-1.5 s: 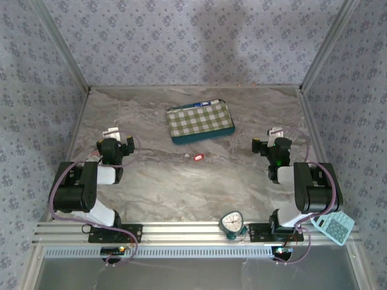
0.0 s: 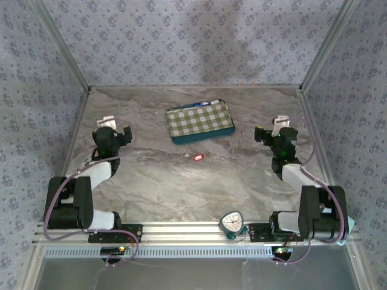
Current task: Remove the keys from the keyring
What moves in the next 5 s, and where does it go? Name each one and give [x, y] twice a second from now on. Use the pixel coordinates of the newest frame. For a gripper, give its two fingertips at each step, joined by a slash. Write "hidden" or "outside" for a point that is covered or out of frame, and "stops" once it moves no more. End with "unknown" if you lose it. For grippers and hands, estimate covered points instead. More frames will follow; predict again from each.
keyring with red tag and key: [199, 157] [199, 157] [199, 157] [199, 157] [199, 157] [198, 156] [198, 153] [196, 151] [193, 149] [191, 147] [190, 143]
robot's left gripper: [103, 131]/[124, 127] [111, 136]/[126, 124] [138, 159]/[153, 151] [142, 164]/[157, 157] [144, 165]/[160, 159] [144, 165]/[160, 158] [144, 165]/[159, 158] [146, 152]/[161, 147] [160, 134]/[169, 137] [181, 144]/[186, 150] [188, 151]/[188, 151]
robot's right gripper: [260, 127]/[282, 127] [238, 126]/[253, 127] [212, 151]/[221, 147] [203, 157]/[210, 152] [201, 157]/[208, 151] [202, 157]/[207, 153] [205, 154]/[205, 154] [204, 142]/[204, 142] [199, 141]/[199, 141] [196, 148]/[196, 148] [194, 153]/[197, 148]

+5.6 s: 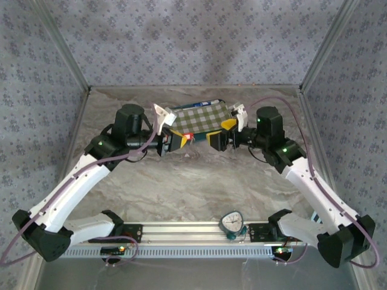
keyring with red tag and key: [189, 137] [190, 124] [191, 121] [192, 119] [192, 116] [189, 115] [185, 116] [182, 118] [184, 122] [189, 129] [192, 138]
robot's left gripper: [186, 139]/[186, 139] [188, 126]/[188, 126] [188, 125]/[188, 125] [190, 122]/[190, 122] [191, 119]/[191, 120] [188, 119]/[188, 119] [181, 119]/[181, 119] [180, 120]/[180, 120] [178, 124]/[178, 124] [168, 137]/[173, 140] [169, 141]/[178, 153]
robot's right gripper: [207, 136]/[221, 125] [204, 129]/[214, 120] [197, 136]/[205, 122] [195, 134]/[197, 119] [192, 133]/[192, 122] [191, 127]/[190, 126] [191, 124]/[191, 123] [192, 124]/[192, 124] [192, 126]/[192, 126] [193, 129]/[193, 129] [194, 135]/[194, 135]

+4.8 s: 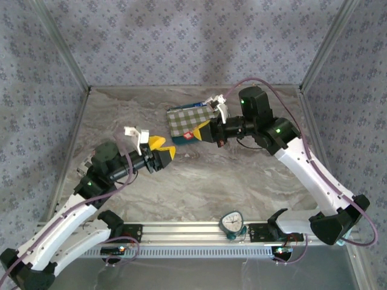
keyring with red tag and key: [190, 134] [194, 144] stops
robot's left gripper: [165, 140]/[174, 147] [177, 139]/[185, 151] [186, 138]/[194, 154] [191, 136]/[198, 150] [193, 136]/[198, 146] [194, 138]/[197, 144] [193, 138]/[196, 144] [193, 135]/[197, 144] [195, 136]/[198, 141] [196, 139]/[197, 139] [197, 140]/[198, 141]
robot's right gripper: [194, 133]/[194, 133] [195, 140]/[195, 140] [194, 143]/[194, 142] [193, 143]/[193, 143] [192, 143]/[192, 143] [192, 142]/[192, 142] [192, 141]/[193, 141] [193, 141]/[193, 141] [193, 142]/[193, 142] [195, 142]/[195, 142] [198, 145]/[198, 145]

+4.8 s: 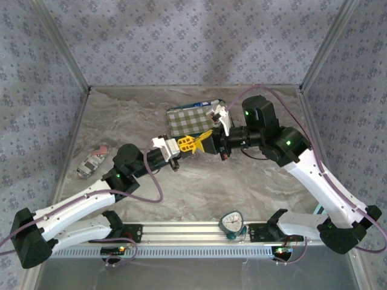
robot's right gripper: [196, 144]/[197, 143] [199, 146]/[199, 146] [200, 146]/[200, 146] [200, 147]/[200, 147] [198, 148]/[198, 148] [195, 147]/[195, 147] [193, 145]/[193, 145] [189, 148]/[189, 147] [192, 149]/[192, 148] [193, 144]/[193, 144] [196, 141]/[196, 140]

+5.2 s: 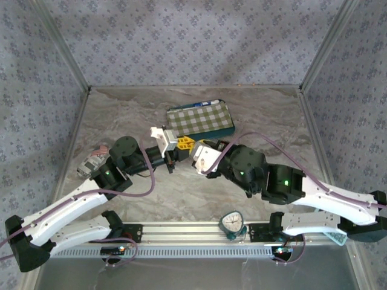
keyring with red tag and key: hidden hidden hidden hidden hidden hidden [182, 149] [182, 138] [190, 126] [193, 123] [195, 123]
robot's left gripper: [194, 142]/[195, 142] [195, 146]/[195, 146] [193, 147]/[193, 147] [192, 149]/[193, 149] [191, 150]/[191, 150] [188, 158]/[188, 159] [186, 152]/[190, 157] [175, 130]/[187, 141] [181, 138]/[190, 155] [156, 114]/[172, 127] [174, 117]/[183, 124]
robot's right gripper: [197, 145]/[197, 145] [196, 151]/[196, 150] [193, 153]/[193, 153] [191, 154]/[191, 154] [186, 155]/[186, 155] [186, 162]/[186, 161] [187, 158]/[187, 157] [186, 139]/[186, 139] [193, 124]/[193, 124] [205, 119]/[205, 119] [200, 120]/[200, 120]

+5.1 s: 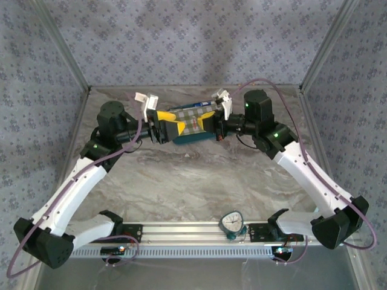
keyring with red tag and key: [195, 123] [191, 123] [188, 123] [187, 124] [188, 124] [187, 125] [192, 123] [194, 126] [192, 132] [193, 127] [191, 134]
robot's left gripper: [176, 117]/[184, 124] [181, 118]/[187, 125] [184, 121]/[190, 128] [186, 122]/[192, 129] [185, 122]/[192, 129] [187, 122]/[194, 130] [174, 119]/[181, 127] [182, 120]/[184, 122] [190, 124]/[190, 126] [190, 122]/[191, 125] [186, 120]/[187, 124]
robot's right gripper: [198, 121]/[198, 121] [191, 125]/[191, 125] [189, 125]/[189, 125] [190, 121]/[190, 121] [190, 121]/[190, 120] [191, 120]/[191, 120] [196, 121]/[196, 121] [199, 124]/[199, 123] [198, 125]/[198, 125] stops

